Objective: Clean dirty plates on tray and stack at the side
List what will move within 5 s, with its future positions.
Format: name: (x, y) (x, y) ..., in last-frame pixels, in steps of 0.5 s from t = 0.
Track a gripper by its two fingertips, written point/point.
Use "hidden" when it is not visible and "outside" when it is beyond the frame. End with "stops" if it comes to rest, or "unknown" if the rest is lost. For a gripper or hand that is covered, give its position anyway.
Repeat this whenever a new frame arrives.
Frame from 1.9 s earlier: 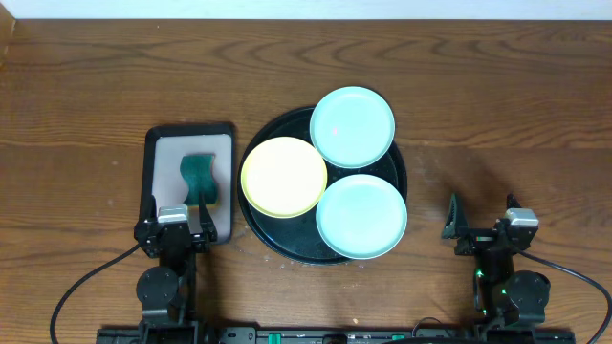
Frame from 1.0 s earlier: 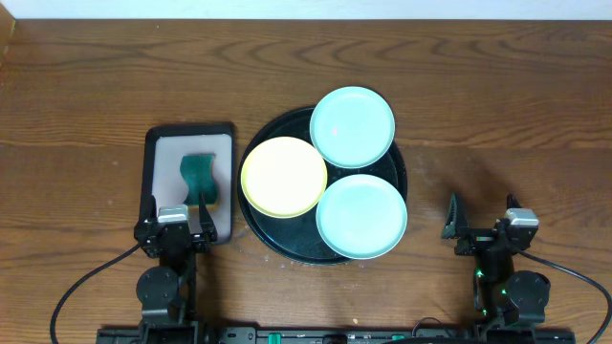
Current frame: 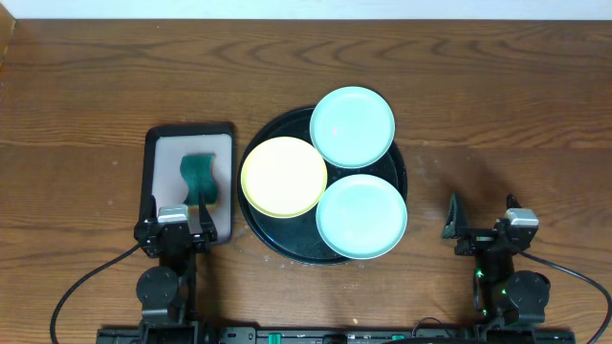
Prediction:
robot's left gripper: (155, 199)/(199, 195) (155, 199)/(199, 195) (155, 199)/(199, 195) (155, 199)/(199, 195) (160, 198)/(203, 196) (160, 186)/(205, 186) (158, 159)/(204, 160) (179, 154)/(221, 155) (170, 158)/(212, 154) (146, 169)/(186, 154) (150, 173)/(189, 158)
robot's right gripper: (456, 194)/(507, 196) (456, 194)/(507, 196) (456, 194)/(507, 196) (456, 194)/(507, 196) (459, 192)/(511, 195) (460, 181)/(514, 183) (452, 142)/(504, 143) (429, 125)/(475, 125) (377, 133)/(412, 130) (330, 149)/(344, 149) (322, 165)/(333, 164)

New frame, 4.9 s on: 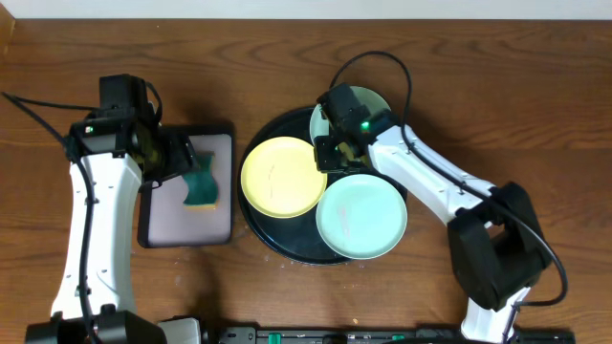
green and yellow sponge: (199, 181) (199, 181) (199, 181) (199, 181) (199, 181) (199, 181) (199, 181) (201, 182) (194, 168) (188, 163) (187, 157)
robot's left gripper: (149, 172)/(189, 158) (147, 173)/(186, 159) (146, 170)/(184, 156) (171, 174)/(201, 166) (183, 184)/(205, 177) (186, 182)/(208, 175) (191, 179)/(205, 175) (198, 178)/(200, 178) (191, 164)/(193, 164) (183, 159)/(185, 159) (183, 152)/(185, 152)
robot's right gripper: (321, 162)/(333, 162) (325, 169)/(332, 169) (323, 172)/(323, 172) stops

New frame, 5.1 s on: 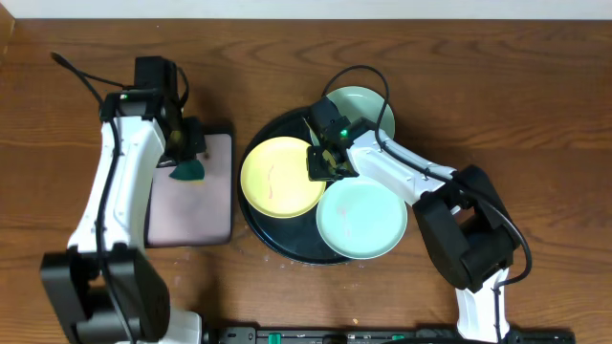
green and yellow sponge: (187, 156) (225, 164) (262, 173) (269, 172) (273, 173) (271, 178) (283, 182) (281, 177) (278, 171) (257, 169) (204, 170)
robot's left gripper: (182, 149)/(184, 148) (212, 160)/(215, 159) (261, 167)/(264, 167) (282, 169)/(285, 169) (263, 170)/(265, 169) (272, 175)/(274, 175) (283, 179)/(285, 178) (277, 166)/(279, 166) (275, 172)/(278, 172) (242, 153)/(244, 152) (177, 167)/(179, 165)

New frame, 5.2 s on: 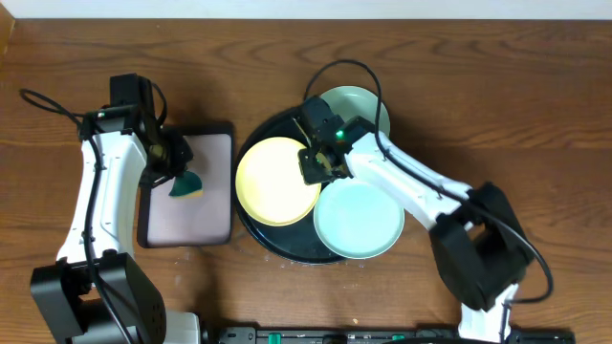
yellow plate: (278, 181) (286, 160) (293, 142) (299, 138) (302, 156) (397, 125) (457, 129) (458, 161) stops
robot's right gripper: (319, 168)/(319, 168) (330, 146)/(330, 146) (325, 138)/(325, 138) (327, 131)/(327, 131) (333, 142)/(333, 142) (448, 111)/(448, 111) (518, 149)/(518, 149) (496, 167)/(510, 175) (453, 166)/(472, 172) (395, 206)/(412, 204) (394, 214)/(394, 214)

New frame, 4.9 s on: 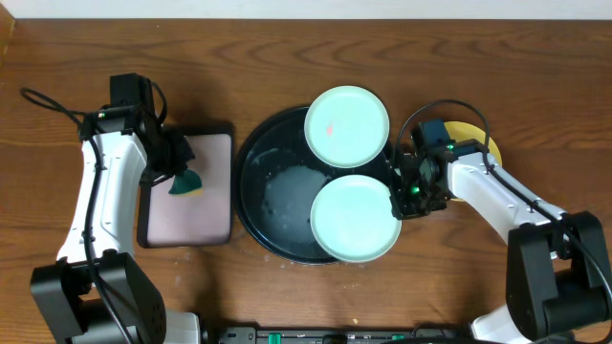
mint green plate: (356, 218) (332, 209) (310, 204) (289, 199) (287, 197) stops
green and yellow sponge: (183, 169) (183, 169) (186, 171) (193, 172) (237, 182) (273, 193) (295, 198) (274, 195) (289, 198) (274, 188) (273, 192)
robot's left gripper: (175, 165)/(178, 164) (175, 165)/(178, 164) (175, 165)/(177, 163) (190, 168)/(192, 167) (247, 173)/(249, 172) (274, 192)/(276, 191) (297, 196)/(299, 195) (266, 192)/(268, 191) (291, 193)/(293, 193) (264, 185)/(266, 184) (278, 192)/(280, 192)
robot's right gripper: (395, 213)/(395, 213) (367, 192)/(367, 192) (331, 197)/(331, 197) (327, 191)/(332, 192) (328, 192)/(328, 192) stops

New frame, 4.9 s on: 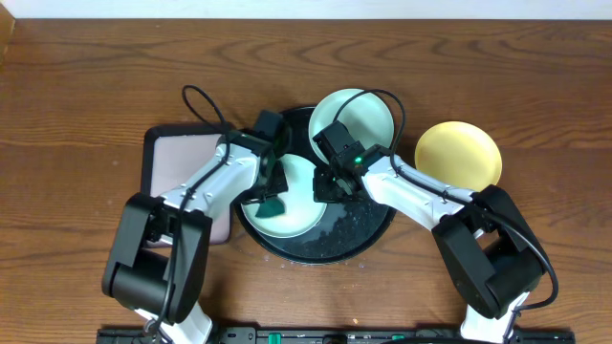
mint green plate: (284, 196) (284, 196) (285, 196) (309, 183) (333, 161) (345, 145) (345, 141) (372, 138) (420, 133) (467, 127) (466, 158)
green and yellow sponge: (271, 194) (284, 186) (233, 164) (208, 154) stops
robot's left gripper: (267, 192)/(269, 192) (280, 181)/(282, 181) (230, 161)/(233, 160) (203, 147)/(206, 146) stops
robot's right gripper: (326, 193)/(326, 193) (326, 193)/(326, 193) (328, 194)/(328, 194) (350, 169)/(350, 169) (380, 146)/(380, 146) (375, 140)/(375, 140) (377, 139)/(377, 139) (363, 156)/(363, 156) (391, 141)/(391, 141) (514, 144)/(514, 144) (510, 171)/(511, 172)

